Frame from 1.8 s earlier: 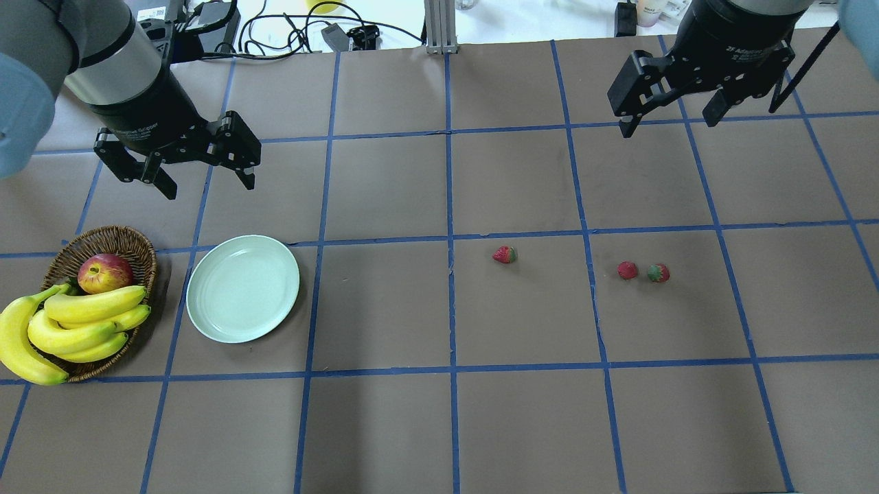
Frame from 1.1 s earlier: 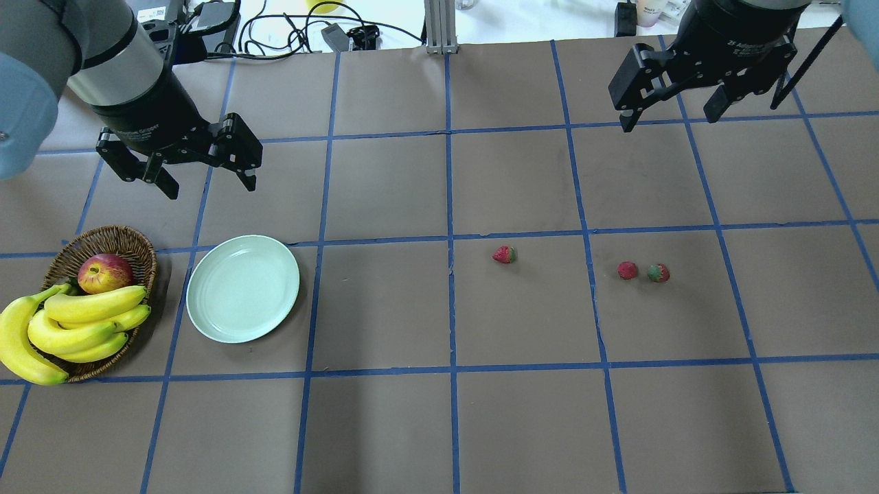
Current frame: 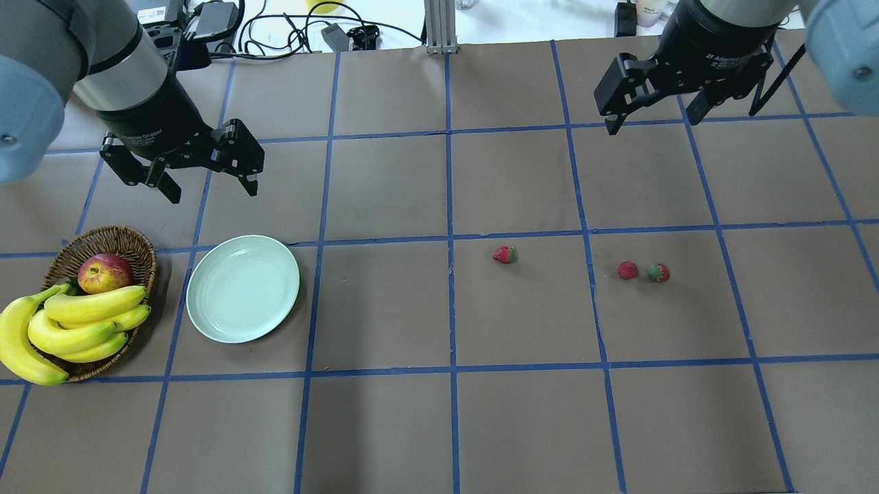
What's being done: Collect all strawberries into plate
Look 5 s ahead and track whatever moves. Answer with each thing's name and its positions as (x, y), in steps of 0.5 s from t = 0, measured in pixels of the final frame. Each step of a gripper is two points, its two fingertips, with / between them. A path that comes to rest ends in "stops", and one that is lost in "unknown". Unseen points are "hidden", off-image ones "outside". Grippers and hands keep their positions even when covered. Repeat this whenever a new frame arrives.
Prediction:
red strawberry: (504, 255) (504, 255) (504, 255) (504, 255) (504, 255) (496, 249) (486, 242) (467, 245) (432, 263) (397, 282) (385, 288)
robot's right gripper: (609, 131)/(683, 122) (548, 161)/(615, 154) (501, 202)/(559, 201) (488, 227)/(538, 229) (489, 245)/(534, 247) (495, 252)/(523, 253) (498, 242)/(517, 243) (434, 241)/(454, 244) (382, 274)/(401, 278) (377, 255)/(423, 262) (524, 206)/(579, 208)

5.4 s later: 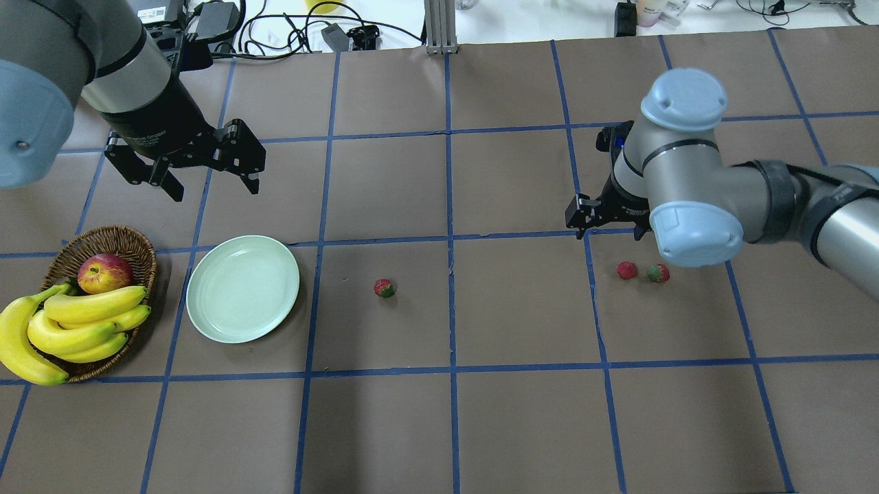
red strawberry: (628, 270) (628, 270) (628, 270) (625, 272) (610, 256) (471, 250) hidden hidden (408, 295) stops
robot's right gripper: (580, 230)/(633, 232) (592, 254)/(642, 257) (599, 260)/(643, 263) (614, 271)/(635, 272) (592, 249)/(610, 251) (461, 248)/(479, 252) (406, 287)/(423, 291) (400, 280)/(437, 285) (520, 220)/(574, 224) (630, 239)/(683, 246) (635, 261)/(686, 270)

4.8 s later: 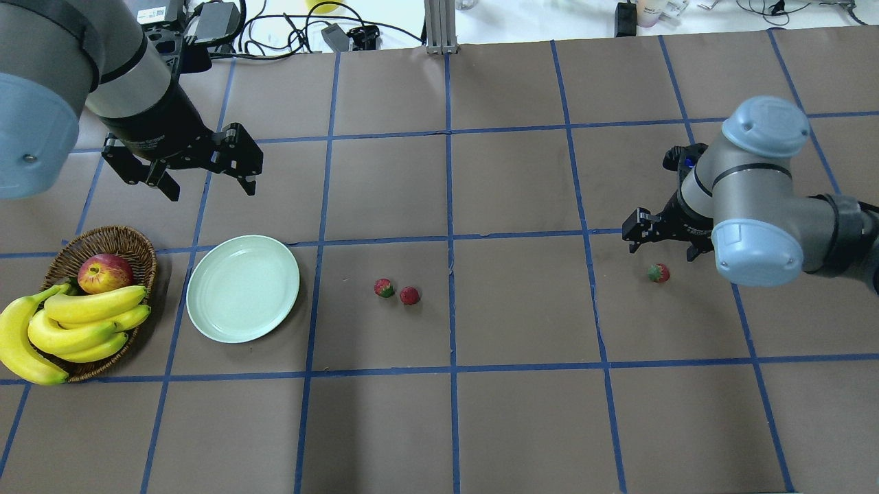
red strawberry: (658, 273) (657, 267) (657, 261) (543, 230) (484, 236) (414, 267) (398, 277) (421, 265) stops
robot's left gripper: (182, 196)/(251, 189) (185, 195)/(253, 187) (185, 194)/(254, 187) (186, 194)/(254, 187) (184, 194)/(253, 187) (183, 194)/(252, 187) (184, 194)/(252, 187) (185, 192)/(253, 185) (185, 188)/(253, 180) (191, 202)/(256, 191) (262, 240)/(315, 212)
robot's right gripper: (636, 256)/(687, 265) (636, 267)/(678, 275) (642, 257)/(662, 261) (537, 227)/(558, 231) (418, 257)/(437, 263) (387, 267)/(405, 275) (389, 270)/(409, 279) (407, 234)/(452, 252) (544, 202)/(604, 213) (619, 137)/(691, 140) (606, 93)/(688, 99)

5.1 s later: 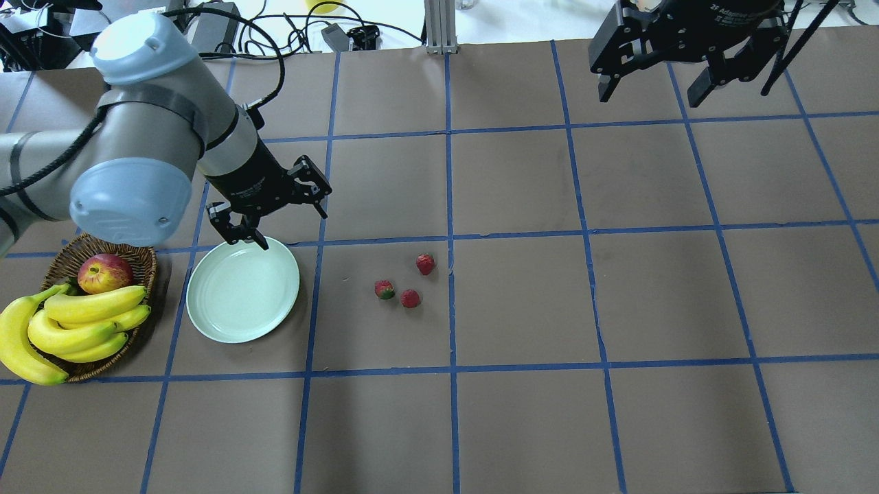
red strawberry: (385, 290) (385, 290) (385, 290) (385, 290) (385, 290) (349, 274) (308, 256) (251, 259) (214, 282) stops
robot's left gripper: (272, 246)/(324, 216) (318, 273)/(361, 240) (344, 289)/(383, 256) (362, 300)/(399, 269) (370, 303)/(398, 279) (373, 292)/(386, 282) (316, 254)/(332, 246) (248, 268)/(266, 261) (204, 294)/(223, 290) (204, 294)/(223, 290) (207, 270)/(259, 257)
robot's right gripper: (603, 96)/(686, 101) (604, 110)/(685, 114) (600, 144)/(674, 141) (621, 131)/(697, 122) (622, 130)/(698, 121) (619, 132)/(695, 123) stops

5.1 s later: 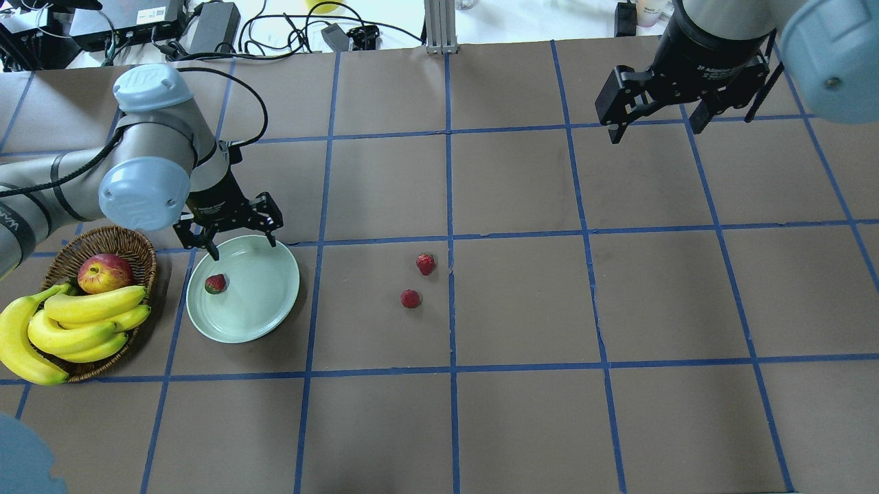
red strawberry: (424, 263) (424, 263) (424, 263) (424, 263) (424, 263) (417, 255) (387, 239) (305, 221) (286, 240) (250, 284) (250, 284)
robot's left gripper: (219, 261)/(270, 247) (302, 227)/(351, 212) (369, 233)/(416, 222) (395, 256)/(439, 250) (409, 264)/(442, 260) (420, 262)/(437, 260) (383, 238)/(400, 235) (278, 235)/(296, 232) (237, 270)/(256, 267) (220, 271)/(263, 265) (258, 260)/(309, 249)

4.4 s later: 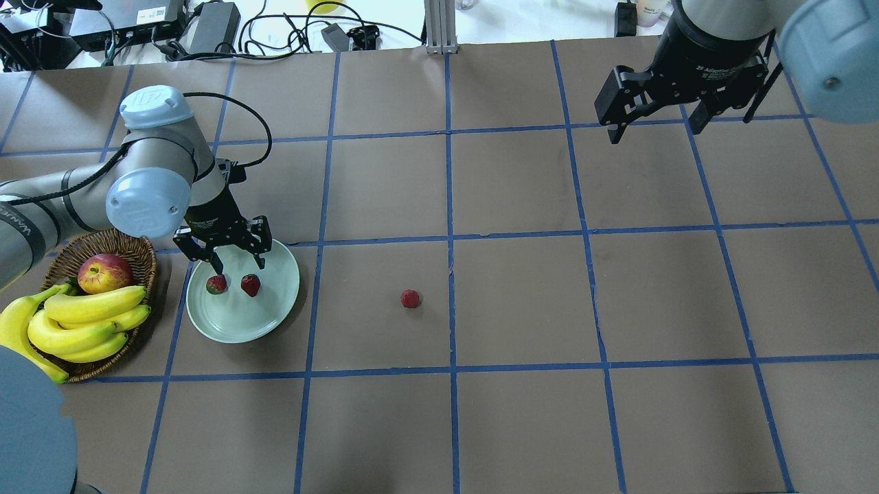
red strawberry: (409, 298) (409, 298) (409, 298) (409, 298) (409, 298) (409, 298) (410, 296) (403, 285) (332, 258) (270, 242) (250, 263)
robot's left gripper: (227, 273)/(260, 268) (242, 261)/(292, 251) (332, 266)/(382, 250) (382, 289)/(430, 272) (392, 305)/(437, 288) (399, 307)/(433, 294) (401, 305)/(429, 295) (407, 290)/(423, 284) (338, 243)/(355, 238) (257, 256)/(274, 252) (241, 275)/(258, 271)

